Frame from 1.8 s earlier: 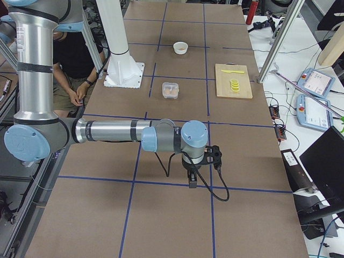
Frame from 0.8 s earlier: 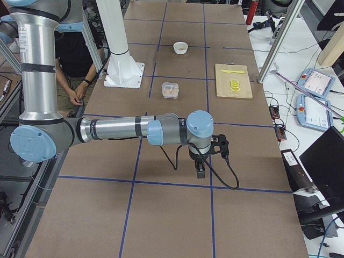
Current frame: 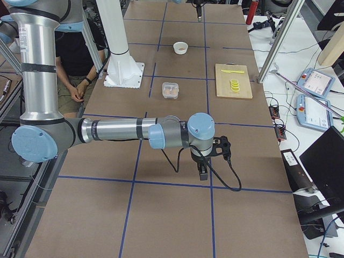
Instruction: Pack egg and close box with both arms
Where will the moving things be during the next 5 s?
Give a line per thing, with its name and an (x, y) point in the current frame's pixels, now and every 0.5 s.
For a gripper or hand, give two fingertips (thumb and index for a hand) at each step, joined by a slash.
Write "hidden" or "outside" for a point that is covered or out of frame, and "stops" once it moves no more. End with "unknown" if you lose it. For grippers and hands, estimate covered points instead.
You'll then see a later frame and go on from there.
hand on the right: (77, 92)/(80, 97) (76, 93)/(78, 97) (76, 93)/(77, 97) (76, 93)/(78, 98) (76, 93)/(78, 98) (76, 93)/(78, 98) (76, 93)/(78, 98) (75, 84)/(77, 87) (74, 59)/(74, 60) (74, 35)/(71, 33) (73, 33)/(71, 30)
robot's left gripper: (199, 18)/(200, 22) (189, 30)/(192, 34) (184, 37)/(188, 41) (180, 41)/(184, 45) (179, 43)/(182, 47) (179, 44)/(182, 48) stops

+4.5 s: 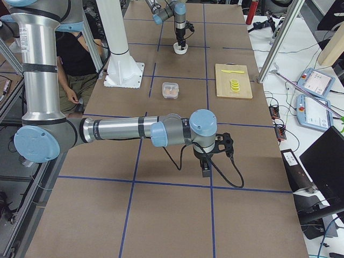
brown egg: (182, 49) (182, 49) (182, 49) (182, 49) (182, 49) (182, 48) (182, 46) (183, 47) (187, 54) (182, 65) (176, 76)
hand on the right: (74, 33)/(70, 31) (73, 33)/(71, 30) (73, 32)/(71, 30) (73, 32)/(71, 29) (73, 32)/(71, 29) (73, 32)/(71, 29) (73, 32)/(71, 29) (71, 34)/(70, 30) (66, 39)/(68, 34) (71, 63)/(73, 62) (77, 87)/(78, 90)
robot's left gripper: (180, 46)/(182, 50) (179, 46)/(182, 51) (179, 47)/(182, 51) (179, 47)/(182, 52) (180, 48)/(181, 51) (180, 47)/(182, 50) (179, 43)/(181, 46) (183, 46)/(185, 49) (186, 55)/(187, 57) (181, 66)/(182, 68) (174, 77)/(174, 78)

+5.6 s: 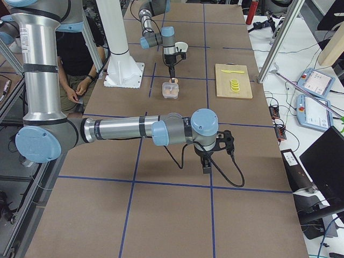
brown egg: (174, 81) (174, 84) (174, 87) (174, 88) (174, 88) hidden hidden hidden (174, 88) stops
hand on the right: (77, 90)/(78, 95) (77, 90)/(78, 95) (76, 90)/(78, 95) (76, 90)/(78, 95) (76, 91)/(79, 96) (78, 93)/(81, 99) (79, 96)/(83, 102) outside outside outside (78, 90)/(80, 95)
robot's left gripper: (172, 82)/(173, 83) (171, 82)/(172, 84) (171, 80)/(172, 83) (174, 75)/(175, 78) (181, 62)/(182, 65) (189, 46)/(190, 50) (200, 33)/(200, 37) (210, 18)/(210, 23) (215, 7)/(214, 13) (217, 3)/(216, 9) (218, 1)/(217, 7)
robot's right gripper: (203, 150)/(206, 169) (203, 150)/(206, 169) (203, 150)/(206, 169) (204, 149)/(207, 168) (206, 135)/(208, 154) (200, 120)/(202, 137) (191, 114)/(191, 118) (182, 107)/(182, 107) (173, 97)/(173, 97) (174, 92)/(174, 92) (174, 91)/(174, 91)

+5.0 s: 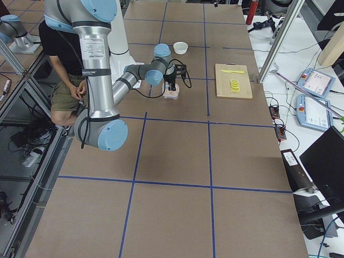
robot's left gripper: (218, 1)/(217, 7) outside/(218, 5) outside/(218, 5) outside/(217, 5) outside/(216, 2) outside outside outside outside outside outside
robot's right gripper: (174, 91)/(174, 91) (173, 88)/(173, 88) (173, 82)/(173, 82) (175, 77)/(175, 77) (183, 64)/(183, 70) (198, 61)/(196, 75) (206, 91)/(207, 105) (205, 121)/(209, 136) (196, 143)/(200, 160) (188, 151)/(190, 170) (183, 156)/(185, 175)

